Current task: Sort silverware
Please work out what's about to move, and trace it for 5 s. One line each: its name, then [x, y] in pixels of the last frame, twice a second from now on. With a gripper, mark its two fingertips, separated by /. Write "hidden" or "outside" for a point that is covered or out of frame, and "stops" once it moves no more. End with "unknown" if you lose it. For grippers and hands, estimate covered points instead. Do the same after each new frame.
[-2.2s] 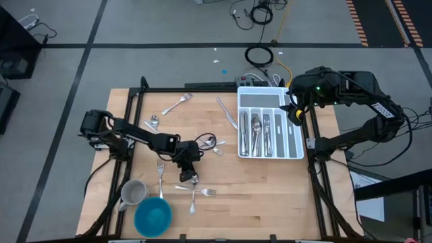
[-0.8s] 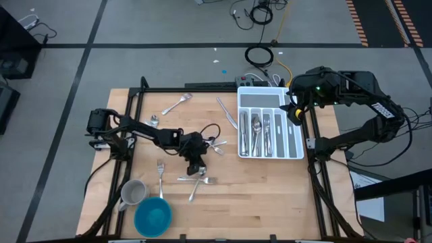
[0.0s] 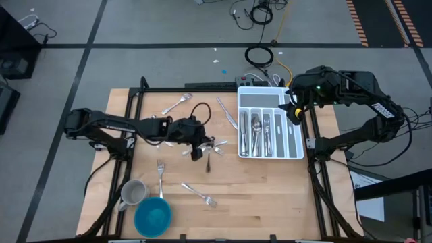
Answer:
silver spoon: [209, 153] [228, 129] [257, 132] stops
robot's left gripper: [210, 141]/[210, 141] [223, 112]/[223, 112] [250, 106]/[250, 106] [259, 110]/[260, 110] [258, 119]/[258, 119] [254, 117]/[255, 119] [254, 111]/[256, 117] [217, 118]/[218, 125] [196, 159]/[193, 166] [200, 182]/[197, 188] [203, 192]/[199, 198]
robot's right gripper: [279, 106]/[285, 93] [279, 105]/[285, 93] [279, 105]/[285, 93] [278, 105]/[285, 93] [278, 105]/[285, 93] [278, 105]/[285, 93] [279, 105]/[285, 93] [279, 106]/[285, 93] [277, 106]/[284, 93] [272, 115]/[278, 102] [270, 114]/[276, 101]

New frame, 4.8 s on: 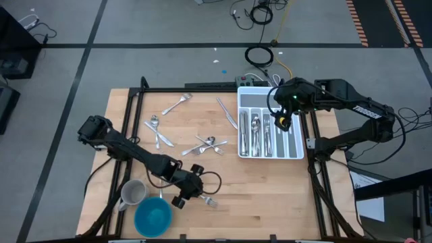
silver fork: [200, 195] [199, 199] [200, 196] [201, 171] [226, 144] [250, 117] [263, 116] [273, 121] [272, 128] [269, 133] [268, 134]
robot's left gripper: [201, 190]/[197, 197] [203, 199]/[199, 204] [199, 197]/[199, 197] [205, 174]/[205, 175] [226, 143]/[226, 143] [248, 112]/[249, 112] [274, 108]/[275, 108] [275, 115]/[276, 115] [273, 122]/[273, 122] [269, 129]/[270, 129] [268, 131]/[271, 131]
robot's right gripper: [271, 114]/[277, 102] [270, 113]/[276, 101] [269, 115]/[275, 103] [269, 115]/[275, 103] [268, 114]/[275, 103] [274, 97]/[281, 85] [278, 91]/[286, 80] stops

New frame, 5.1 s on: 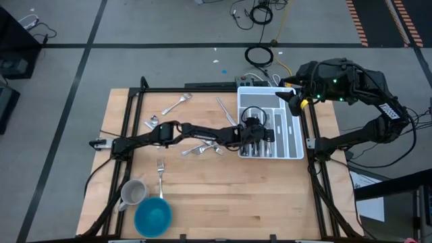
robot's left gripper: [268, 131]/[271, 131] [281, 135]/[283, 135] [266, 135]/[268, 138] [197, 109]/[199, 114] [157, 103]/[160, 107] [156, 99]/[158, 104] [149, 80]/[153, 84] [100, 71]/[103, 72] [119, 94]/[122, 95] stops
robot's right gripper: [276, 92]/[283, 80] [276, 93]/[283, 80] [276, 93]/[283, 79] [273, 92]/[280, 79] [241, 90]/[247, 75] [236, 81]/[242, 67] [226, 95]/[230, 82] [223, 104]/[228, 93] [224, 106]/[231, 97] [226, 110]/[233, 103] [223, 115]/[231, 108]

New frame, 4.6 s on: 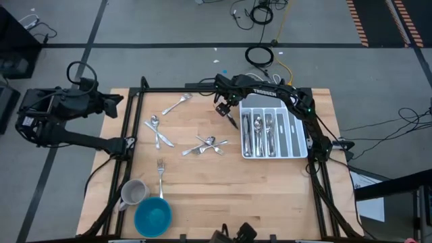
silver table knife: [227, 114] [226, 114] [225, 113] [223, 113] [220, 113] stops
robot's right gripper: [225, 110]/[232, 103] [224, 116]/[232, 110] [229, 119]/[230, 119] [227, 113]/[227, 113] [219, 104]/[219, 104] [218, 114]/[219, 107] [218, 118]/[220, 110] [223, 113]/[224, 110] [225, 112]/[225, 109] [224, 113]/[224, 111] [218, 109]/[218, 109]

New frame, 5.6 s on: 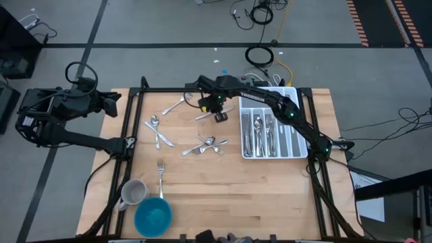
robot's left gripper: [119, 93]/[122, 95] [119, 94]/[123, 96] [120, 95]/[123, 97] [120, 95]/[123, 97] [127, 102]/[130, 104] [133, 106]/[137, 108] [137, 105]/[140, 106] [179, 90]/[182, 92] [209, 97]/[210, 98] [210, 109]/[210, 109] [205, 114]/[205, 114]
robot's right gripper: [211, 111]/[211, 110] [201, 111]/[198, 102] [219, 100]/[219, 99] [224, 108]/[224, 108] [229, 106]/[229, 106] [230, 117]/[230, 117] [216, 109]/[216, 109] [233, 64]/[233, 64] [252, 80]/[252, 80] [251, 89]/[251, 89] [250, 94]/[250, 94]

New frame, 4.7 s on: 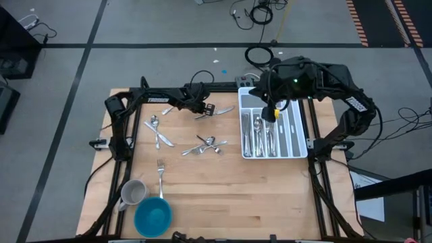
silver table knife: [215, 113] [220, 117] [219, 118] [219, 118] [219, 118] [219, 118] [219, 118] [218, 117] [218, 117] [217, 119] [217, 122]
silver spoon: [200, 146] [200, 146] [200, 146] [205, 151] [210, 157] stops
silver fork: [209, 147] [209, 147] [209, 147] [211, 156] [215, 166] [216, 171] stops
small silver fork: [211, 146] [211, 146] [211, 146] [212, 154] [213, 165] [214, 169] stops
robot's left gripper: [204, 109]/[204, 109] [206, 122]/[206, 122] [207, 138]/[207, 138] [222, 148]/[222, 148] [193, 128]/[193, 128] [153, 113]/[153, 113] [145, 118]/[145, 119] stops
robot's right gripper: [251, 91]/[251, 91] [249, 95]/[249, 95] [252, 95]/[252, 95] [250, 89]/[250, 89] [235, 93]/[239, 91] [212, 112]/[219, 109] [211, 127]/[219, 125] [211, 124]/[219, 123] [218, 128]/[219, 128] [219, 129]/[219, 129] [219, 122]/[219, 122]

